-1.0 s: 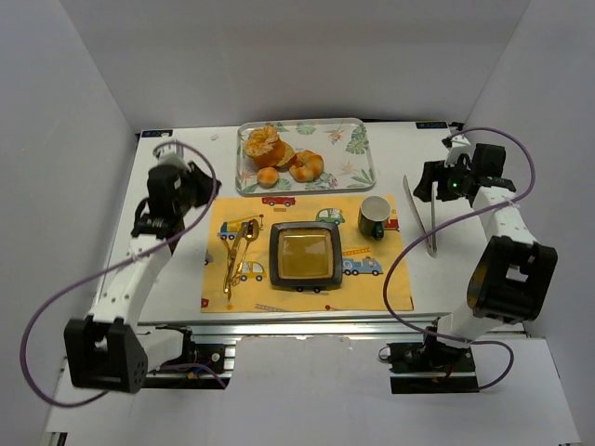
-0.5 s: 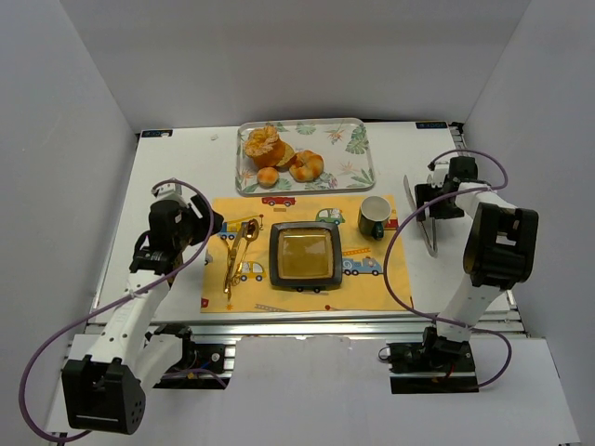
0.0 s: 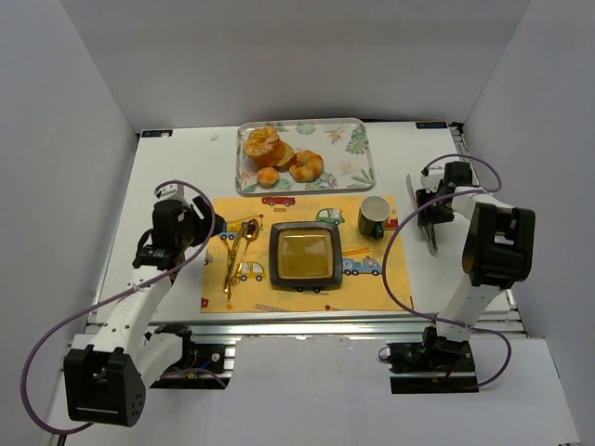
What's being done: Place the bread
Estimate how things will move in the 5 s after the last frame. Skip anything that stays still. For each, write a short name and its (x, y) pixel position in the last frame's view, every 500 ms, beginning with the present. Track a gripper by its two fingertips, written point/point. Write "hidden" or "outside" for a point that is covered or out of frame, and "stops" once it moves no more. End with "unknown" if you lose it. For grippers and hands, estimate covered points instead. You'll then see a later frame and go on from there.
metal tongs: (425, 215) (406, 151) (372, 142) (351, 149) (341, 151) (342, 162) (342, 165) (341, 168) (344, 171) (349, 168) (351, 176)
robot's right gripper: (421, 224)/(433, 223) (419, 182)/(420, 181) (364, 150)/(370, 149) (347, 153)/(354, 154) (340, 158)/(350, 158) (342, 167)/(351, 168) (342, 171)/(352, 172) (339, 173)/(349, 176) (340, 179)/(344, 180) (352, 166)/(355, 167) (357, 203)/(359, 201)

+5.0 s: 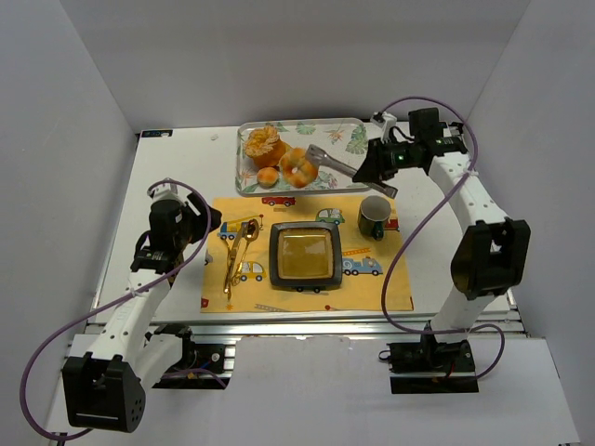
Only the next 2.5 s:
metal tongs: (351, 171) (358, 238) (357, 235) (355, 213) (428, 200) (421, 212)
ring-shaped bread roll: (298, 167) (305, 254) stops
robot's left gripper: (200, 222)/(218, 212) (201, 220)/(219, 210) (201, 220)/(219, 210) (215, 212)/(215, 212) (256, 221)/(268, 220) (257, 219)/(273, 217)
robot's right gripper: (353, 179)/(356, 178) (364, 245)/(365, 243) (361, 244)/(365, 237) (363, 212)/(363, 212) (432, 210)/(434, 210) (420, 221)/(447, 223)

